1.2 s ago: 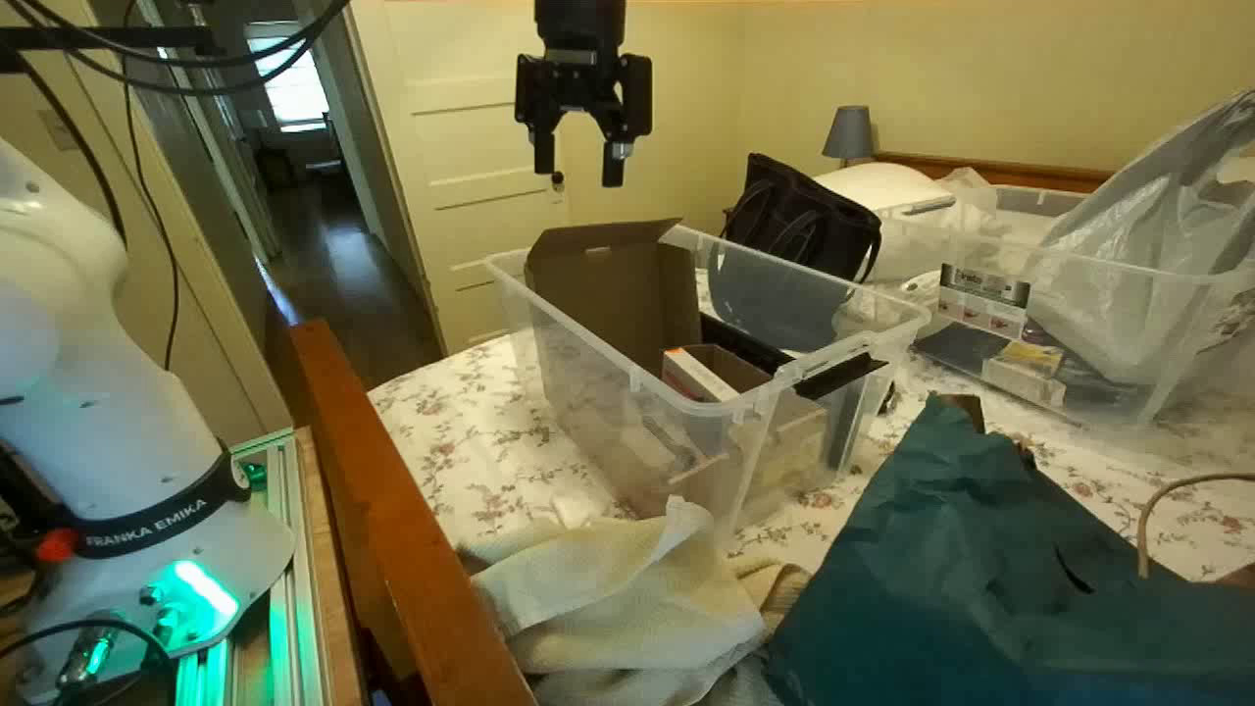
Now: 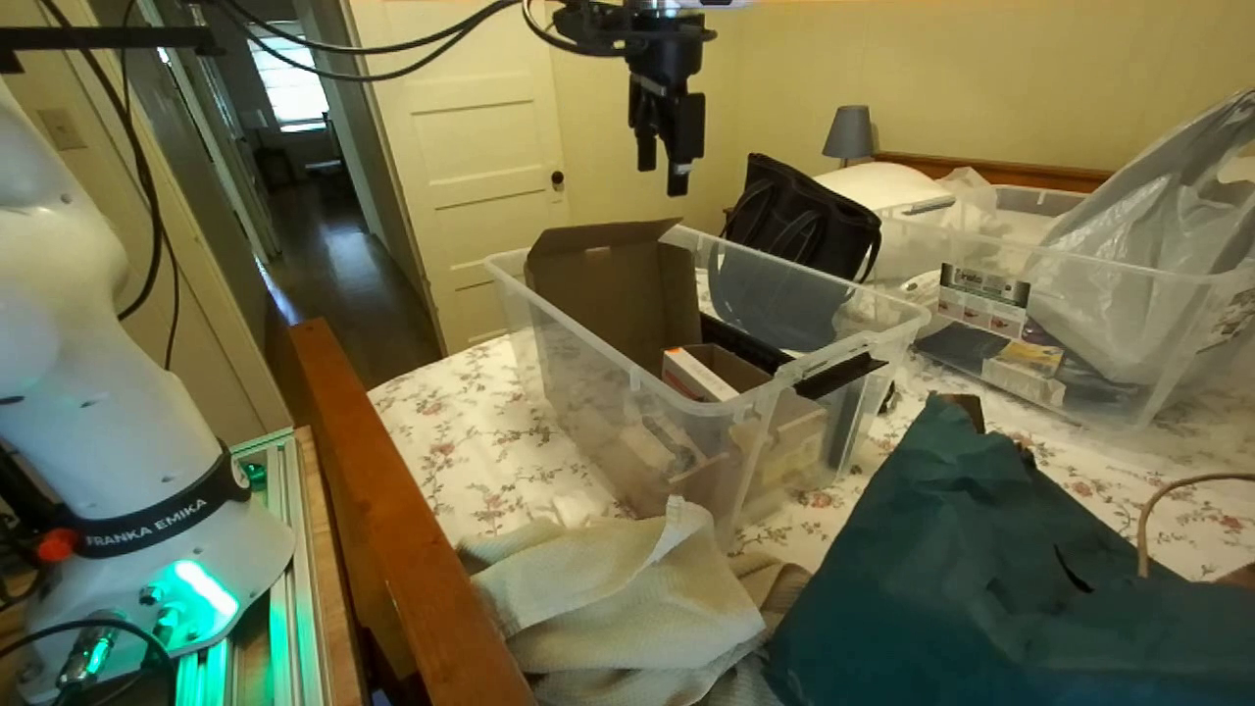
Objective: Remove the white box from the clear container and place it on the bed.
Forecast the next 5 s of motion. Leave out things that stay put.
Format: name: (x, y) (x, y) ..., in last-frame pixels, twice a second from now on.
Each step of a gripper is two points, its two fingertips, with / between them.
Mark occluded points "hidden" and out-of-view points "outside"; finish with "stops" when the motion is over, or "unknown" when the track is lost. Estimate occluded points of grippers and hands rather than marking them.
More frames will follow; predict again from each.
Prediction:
gripper: (677, 194)/(649, 172) (713, 218)/(696, 192) (710, 236)/(706, 211) (683, 284)/(702, 263) (704, 321)/(729, 295) (707, 356)/(732, 329) (710, 380)/(734, 353) (708, 383)/(732, 358) (721, 383)/(747, 358) (700, 386)/(726, 364) (698, 396)/(715, 381)

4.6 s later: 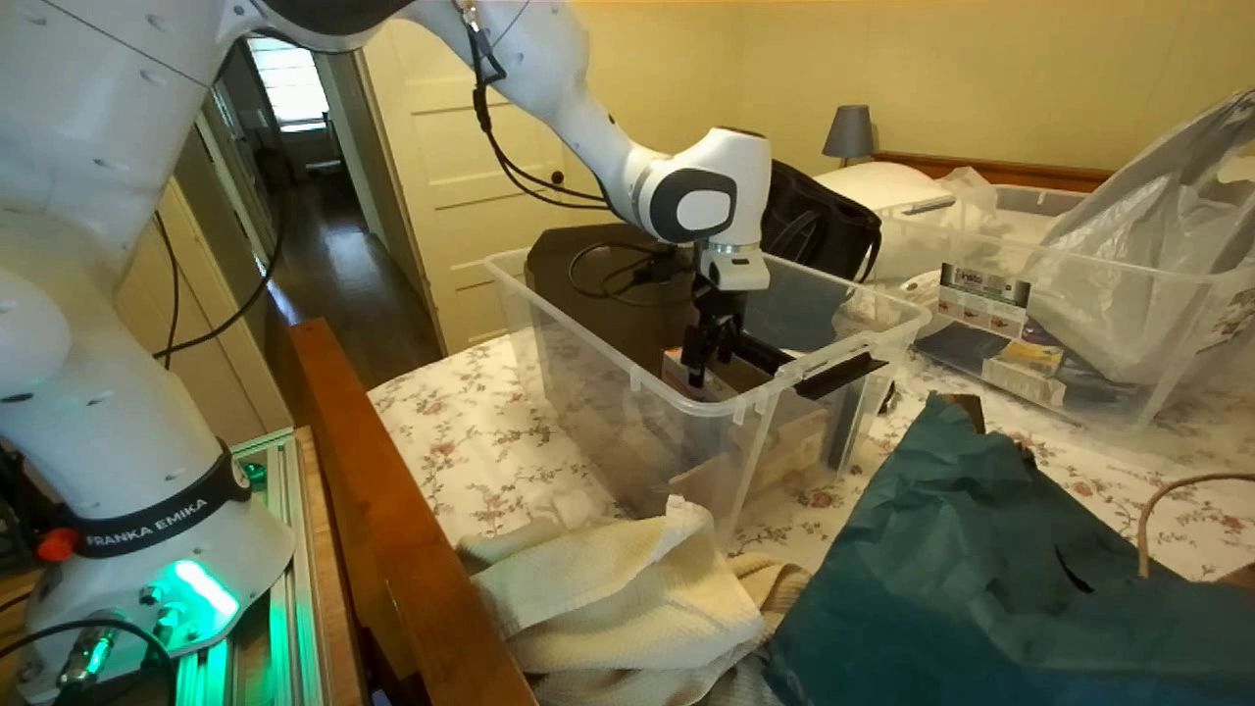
white box with orange stripe: (706, 404) (706, 404) (722, 391) (748, 357) (790, 276) (809, 197) (820, 192) (815, 307) (820, 359) stops
gripper: (697, 386)/(723, 364) (700, 397)/(715, 384) (712, 395)/(722, 385) (742, 353)/(753, 342) (780, 267)/(791, 255) (799, 192)/(807, 178) (810, 187)/(817, 174) (810, 204)/(818, 186) (817, 184)/(830, 155) (803, 168)/(800, 145) (770, 184)/(752, 165)

